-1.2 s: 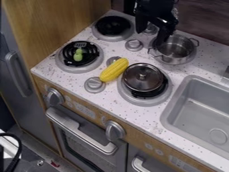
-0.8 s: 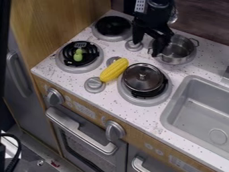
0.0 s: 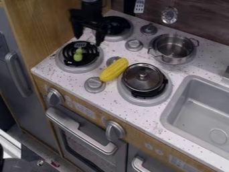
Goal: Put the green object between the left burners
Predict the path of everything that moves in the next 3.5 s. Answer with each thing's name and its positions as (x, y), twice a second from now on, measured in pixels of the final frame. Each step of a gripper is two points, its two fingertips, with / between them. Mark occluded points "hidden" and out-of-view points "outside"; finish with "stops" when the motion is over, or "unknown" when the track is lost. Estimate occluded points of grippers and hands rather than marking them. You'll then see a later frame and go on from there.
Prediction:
green-handled toy spatula: (79, 52) (79, 52) (79, 52) (81, 51) (93, 47) (109, 36) (121, 23) (110, 42)
black robot gripper: (78, 38)/(98, 45) (68, 53)/(89, 58) (67, 60)/(86, 63) (72, 62)/(86, 63) (86, 57)/(97, 58) (103, 45)/(113, 47) (115, 33)/(124, 35) (102, 45)/(116, 49)

